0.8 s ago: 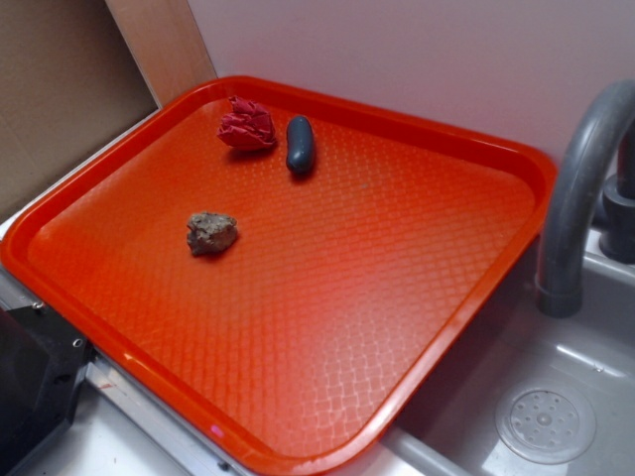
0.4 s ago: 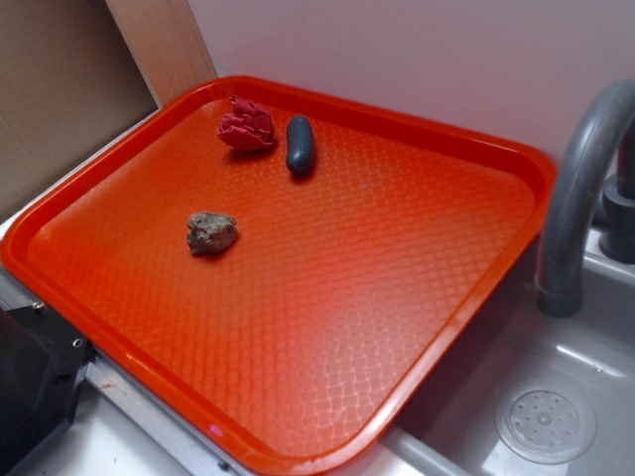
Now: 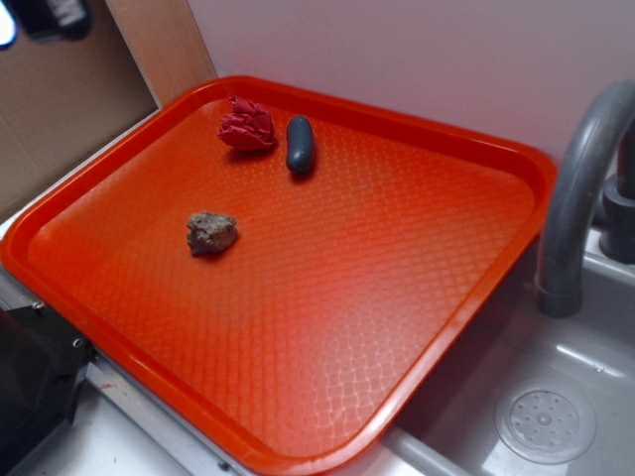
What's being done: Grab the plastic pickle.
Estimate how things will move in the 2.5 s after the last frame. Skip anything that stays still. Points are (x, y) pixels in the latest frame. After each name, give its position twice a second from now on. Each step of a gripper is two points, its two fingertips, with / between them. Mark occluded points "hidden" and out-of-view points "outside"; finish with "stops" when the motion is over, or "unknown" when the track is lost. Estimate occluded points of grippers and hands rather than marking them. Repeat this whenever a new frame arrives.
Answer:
dark green plastic pickle: (300, 145) (300, 145) (300, 145) (300, 145) (298, 147) (268, 98)
crumpled red paper: (247, 126) (247, 126) (247, 126) (256, 120) stops
robot's right gripper: (8, 40)/(69, 31) (135, 63)/(203, 36) (216, 104)/(282, 85) (265, 140)/(328, 126) (286, 151)/(330, 142) (247, 97)/(291, 98)

